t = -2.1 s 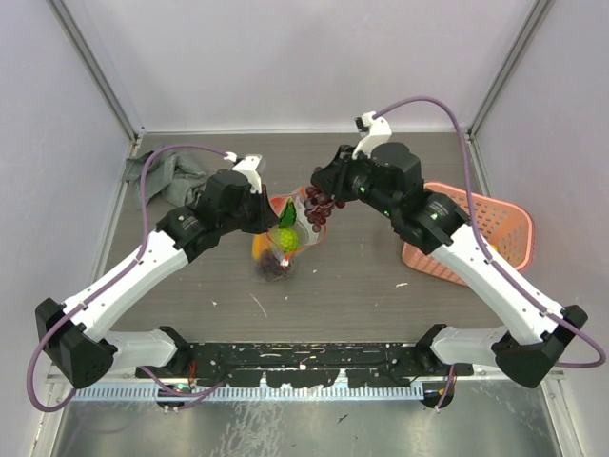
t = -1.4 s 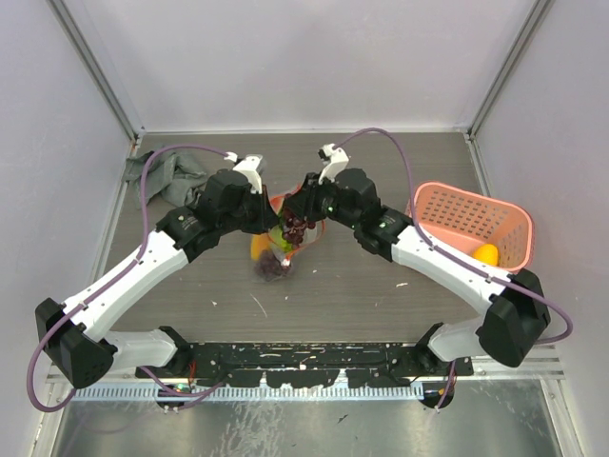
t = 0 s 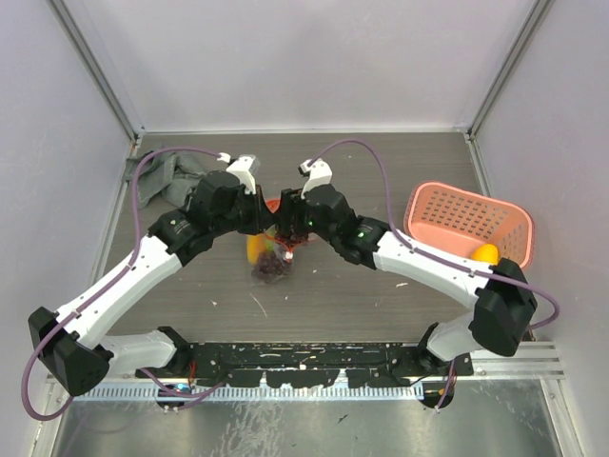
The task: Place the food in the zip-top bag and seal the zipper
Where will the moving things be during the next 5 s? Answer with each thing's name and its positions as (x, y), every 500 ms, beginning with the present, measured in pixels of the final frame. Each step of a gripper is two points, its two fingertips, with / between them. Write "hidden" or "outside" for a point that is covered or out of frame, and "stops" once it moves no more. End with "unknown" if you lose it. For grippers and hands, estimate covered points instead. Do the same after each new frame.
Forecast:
clear zip-top bag with orange zipper: (279, 238) (283, 240) (282, 241) (282, 241) (286, 235) (292, 225) (291, 221) (290, 218) (288, 218) stops
bunch of dark red grapes: (292, 234) (294, 238) (293, 242) (293, 245) (293, 241) (292, 234) (290, 227) (288, 222) (286, 223) stops
toy watermelon slice: (278, 213) (283, 217) (284, 220) (285, 222) (287, 216) (292, 206) (290, 201) (286, 198) (282, 198) (279, 199) (275, 199)
bumpy green fruit: (279, 239) (282, 241) (281, 240) (281, 240) hidden hidden hidden (304, 223) (302, 223) (299, 224) (297, 224)
robot's left gripper: (275, 219)/(276, 219) (275, 220)/(276, 220) (275, 221)/(275, 221) (275, 221)/(275, 221) (275, 221)/(276, 221) (272, 218)/(273, 218) (269, 221)/(270, 221) (261, 219)/(262, 220) (260, 219)/(261, 219) (255, 221)/(256, 221) (250, 219)/(251, 219)
robot's right gripper: (276, 214)/(298, 208) (306, 208)/(330, 204) (315, 240)/(333, 237) (316, 234)/(334, 230) (315, 250)/(324, 249) (316, 217)/(316, 217) (313, 207)/(313, 207) (316, 194)/(316, 194) (312, 195)/(312, 195) (309, 194)/(309, 194) (308, 190)/(309, 190)

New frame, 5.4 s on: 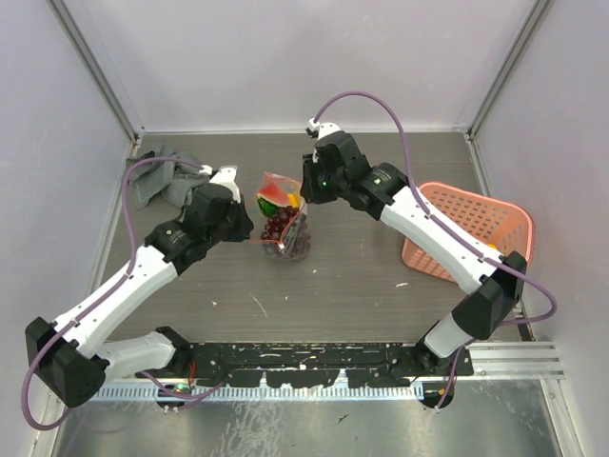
clear zip-top bag with orange zipper: (284, 218) (279, 218) (275, 218) stops
yellow mango: (484, 256) hidden hidden (484, 256) (481, 256) (477, 256) (471, 253) (469, 254) (467, 247) (449, 218) (391, 195)
toy watermelon slice: (272, 199) (267, 201) (262, 204) (258, 206) stops
robot's right gripper: (303, 192)/(309, 191) (319, 186)/(342, 182) (404, 194)/(434, 203) (444, 225)/(474, 244) (467, 242)/(492, 266) (464, 253)/(486, 278) (458, 251)/(478, 275) (465, 249)/(480, 269) (467, 237)/(484, 258) (448, 199)/(470, 218) (385, 190)/(411, 198)

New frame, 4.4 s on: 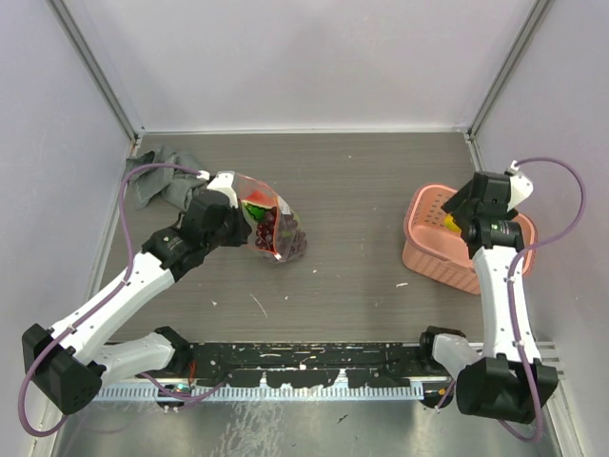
bunch of dark red grapes: (273, 229) (273, 230) (274, 230) (273, 233) (274, 234) (275, 235) (275, 234) (274, 233) (273, 231) (278, 233) (285, 237)
yellow mango: (459, 224) (407, 195) (325, 195) (264, 201) (264, 205) (264, 209) (264, 209) (264, 209) (264, 209) (267, 214) (270, 223)
robot's right gripper: (453, 207)/(474, 226) (399, 190)/(425, 200) (312, 201)/(338, 197) (254, 213)/(278, 201) (254, 215)/(278, 203) (257, 220)/(280, 208) (256, 215)/(285, 201) (274, 208)/(306, 198) (287, 204)/(288, 203) (296, 204)/(296, 204) (287, 213)/(306, 206)

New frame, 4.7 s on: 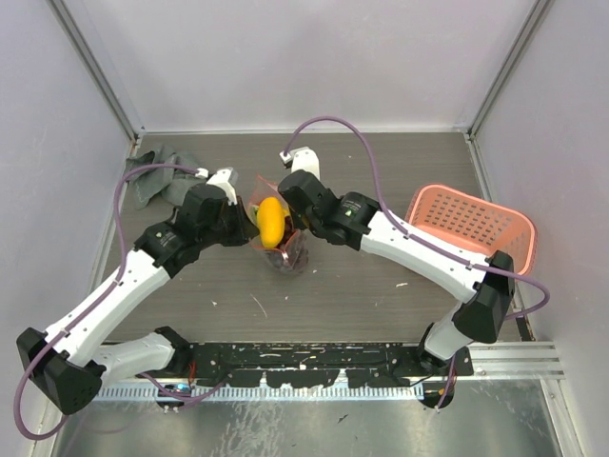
yellow mango: (270, 222) (271, 224) (271, 226) (285, 221) (288, 220) (287, 221) (279, 221) (273, 219) (272, 215) stops
toy watermelon slice: (262, 214) (263, 215) (264, 215) (272, 211) (273, 211) (270, 214) (259, 230) (250, 243) hidden hidden hidden
robot's left gripper: (256, 230)/(257, 230) (257, 230)/(258, 230) (258, 230)/(259, 230) (258, 230)/(259, 230) (259, 230)/(259, 230) (261, 231)/(261, 231) (267, 230)/(268, 230) (276, 234)/(277, 234) (272, 231)/(273, 231) (269, 227)/(269, 227) (269, 226)/(270, 225)
robot's right gripper: (298, 210)/(299, 209) (278, 217)/(308, 206) (267, 221)/(300, 207) (280, 206)/(313, 197) (283, 209)/(315, 200) (307, 217)/(320, 213) (293, 205)/(294, 205) (285, 204)/(286, 204) (282, 204)/(288, 202) (298, 229)/(319, 218) (291, 263)/(305, 248)

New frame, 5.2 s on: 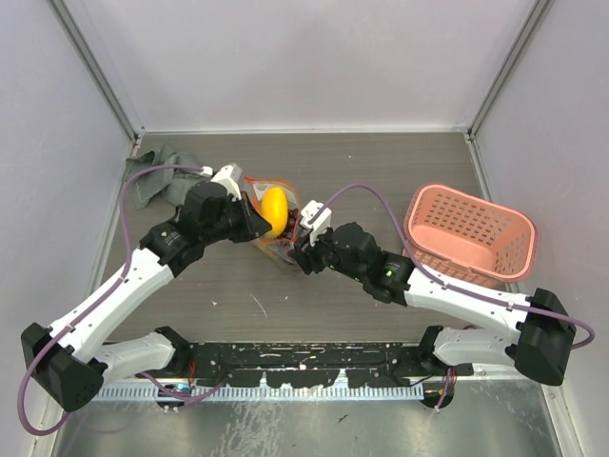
clear zip-top bag with orange zipper: (276, 223) (276, 225) (272, 226) (270, 228) (270, 229) (268, 235) (271, 237) (274, 237) (277, 239) stops
bunch of dark red grapes: (287, 227) (286, 228) (283, 229) (282, 231) (281, 232) (281, 237) (281, 238) (284, 239) stops
yellow mango: (274, 211) (269, 212) (264, 222) (263, 225) (263, 226) (261, 235) (261, 236) (262, 238) (265, 240) (270, 241) (270, 241)
toy watermelon slice: hidden hidden (251, 226) (247, 229) (247, 230) (243, 239) hidden hidden hidden hidden hidden
robot's left gripper: (269, 226)/(270, 225) (265, 224)/(272, 223) (232, 213)/(248, 209) (226, 202)/(239, 199) (229, 197)/(230, 197) (212, 201)/(226, 198) (251, 210)/(267, 217) (280, 225)/(293, 240) (287, 234)/(292, 241) (290, 242)/(290, 243) (291, 241)/(292, 241)
robot's right gripper: (289, 251)/(299, 240) (297, 238)/(299, 236) (299, 233)/(301, 230) (299, 234)/(301, 231) (302, 232)/(304, 229) (299, 231)/(301, 228) (299, 230)/(301, 227) (300, 232)/(302, 229) (302, 233)/(303, 229) (309, 240)/(322, 219) (305, 257)/(317, 236)

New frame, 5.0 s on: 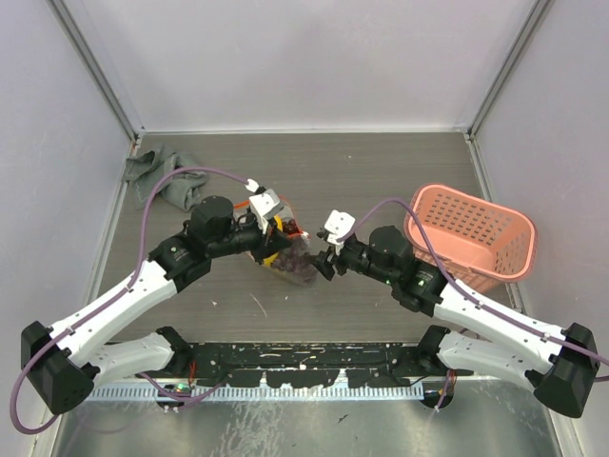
clear zip-top bag with orange zipper: (280, 242) (280, 242) (279, 242) (276, 246) (276, 247) (275, 249) (274, 250) (272, 254) (276, 254) (272, 266) (272, 268)
bunch of dark red grapes: (288, 239) (288, 239) (289, 238) (290, 242) (290, 247) (291, 252) (292, 256) (296, 256) (300, 254) (296, 264) (297, 267)
yellow mango: (270, 241) (270, 241) (270, 240) (267, 242) (267, 246) (267, 248) (267, 251) (271, 257) (277, 258) (271, 266) (272, 269)
toy watermelon slice: hidden hidden hidden (247, 245) (246, 247) (246, 249) (246, 252) (249, 259) (257, 266) (253, 275) (254, 277)
robot's left gripper: (291, 241)/(292, 241) (291, 242)/(292, 242) (288, 236)/(293, 244) (298, 214)/(307, 238) (310, 225)/(311, 251) (312, 241)/(312, 245) (308, 238)/(308, 241) (300, 234)/(300, 237) (292, 234)/(292, 237) (288, 240)/(289, 243) (291, 246)/(292, 249)
robot's right gripper: (304, 255)/(316, 234) (302, 242)/(306, 235) (308, 234)/(308, 234) (310, 237)/(310, 237) (309, 240)/(309, 240) (309, 241)/(309, 241) (312, 240)/(312, 240) (318, 233)/(318, 233) (329, 226)/(329, 226) (320, 237)/(333, 217) (301, 251)/(307, 225)

